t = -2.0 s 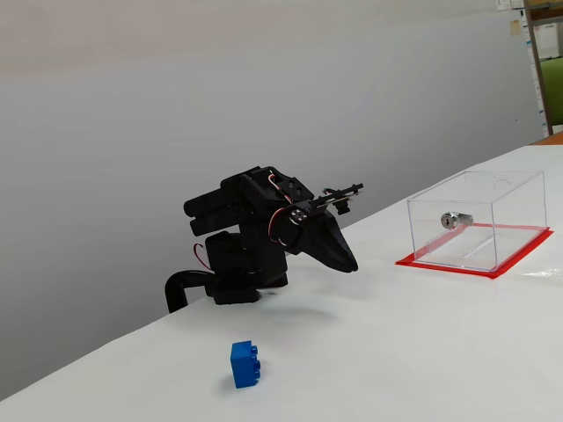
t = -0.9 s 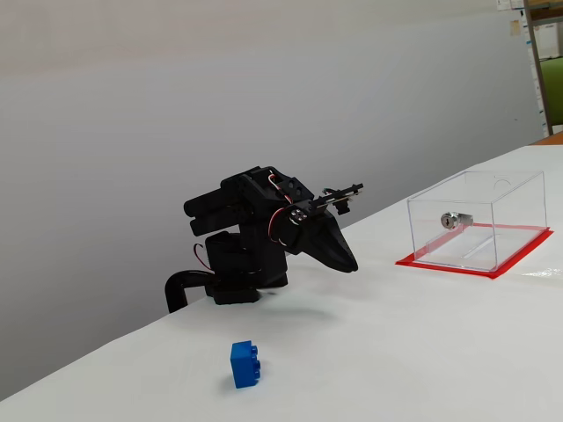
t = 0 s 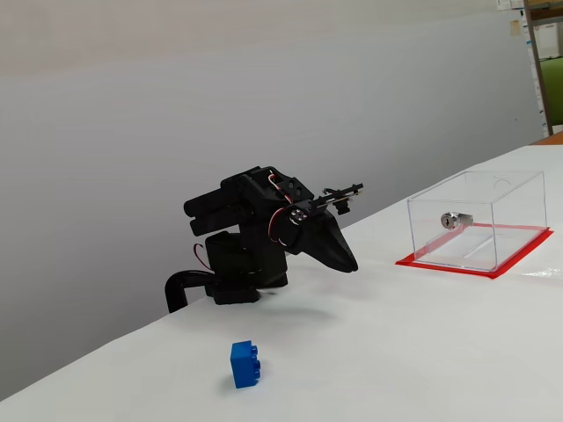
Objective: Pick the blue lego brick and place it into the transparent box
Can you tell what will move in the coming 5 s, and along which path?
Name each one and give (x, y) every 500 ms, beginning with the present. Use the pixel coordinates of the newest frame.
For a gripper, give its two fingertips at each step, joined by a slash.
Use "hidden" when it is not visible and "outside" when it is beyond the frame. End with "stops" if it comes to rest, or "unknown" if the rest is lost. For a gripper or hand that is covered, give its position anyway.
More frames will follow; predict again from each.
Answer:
black robot gripper: (349, 271)/(356, 269) (349, 271)/(356, 269) (349, 271)/(356, 269) (349, 271)/(356, 269) (349, 271)/(356, 269) (349, 271)/(356, 269) (349, 271)/(355, 269) (351, 261)/(357, 258) (354, 245)/(360, 244) (335, 243)/(341, 241) (316, 240)/(322, 239)

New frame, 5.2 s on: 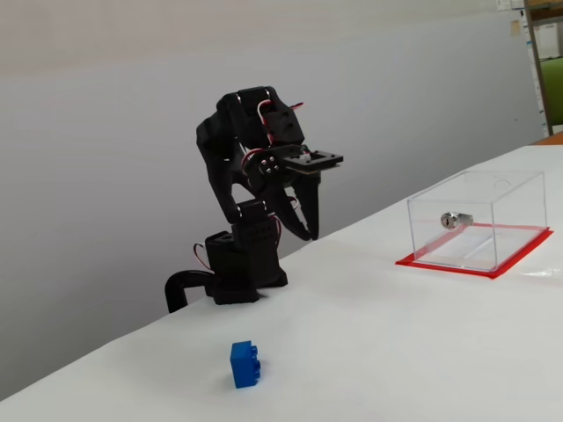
blue lego brick: (245, 364) (245, 364) (245, 364) (245, 364) (245, 364) (245, 364) (245, 364) (245, 364) (248, 364) (260, 354) (263, 308)
black robot gripper: (308, 239)/(315, 238) (237, 271)/(247, 269) (193, 292)/(228, 289) (175, 316)/(231, 309) (189, 342)/(246, 332) (201, 359)/(257, 348) (209, 365)/(263, 353) (216, 370)/(269, 357) (224, 373)/(271, 361) (248, 366)/(274, 356) (249, 321)/(277, 312)

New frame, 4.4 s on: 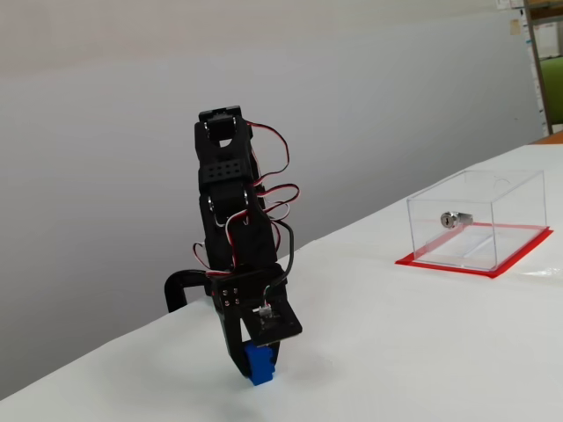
blue lego brick: (259, 363) (262, 317) (265, 271) (277, 216) (302, 149) (373, 157) (400, 141) (429, 140) (452, 150) (467, 155) (471, 181)
black robot gripper: (247, 375)/(274, 365) (249, 330)/(277, 321) (251, 284)/(280, 277) (263, 230)/(292, 224) (291, 164)/(318, 158) (369, 168)/(384, 161) (401, 150)/(410, 145) (433, 148)/(436, 144) (457, 158)/(457, 153) (473, 161)/(470, 157) (475, 160)/(466, 159)

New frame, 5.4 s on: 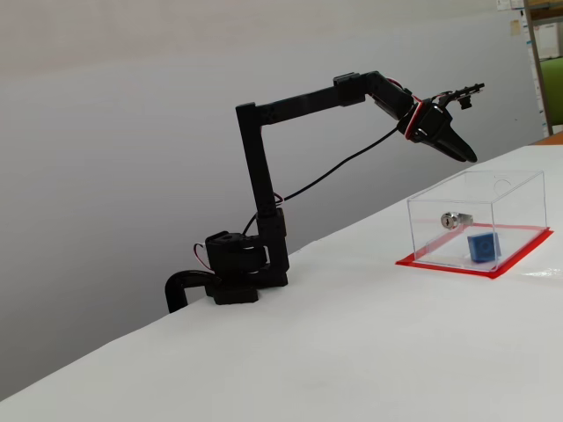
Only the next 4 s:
black robot gripper: (476, 160)/(465, 160) (470, 160)/(465, 159) (468, 160)/(466, 159) (453, 145)/(453, 144) (401, 161)/(404, 159) (353, 201)/(359, 199) (349, 273)/(356, 270) (346, 273)/(353, 271) (343, 274)/(350, 272)

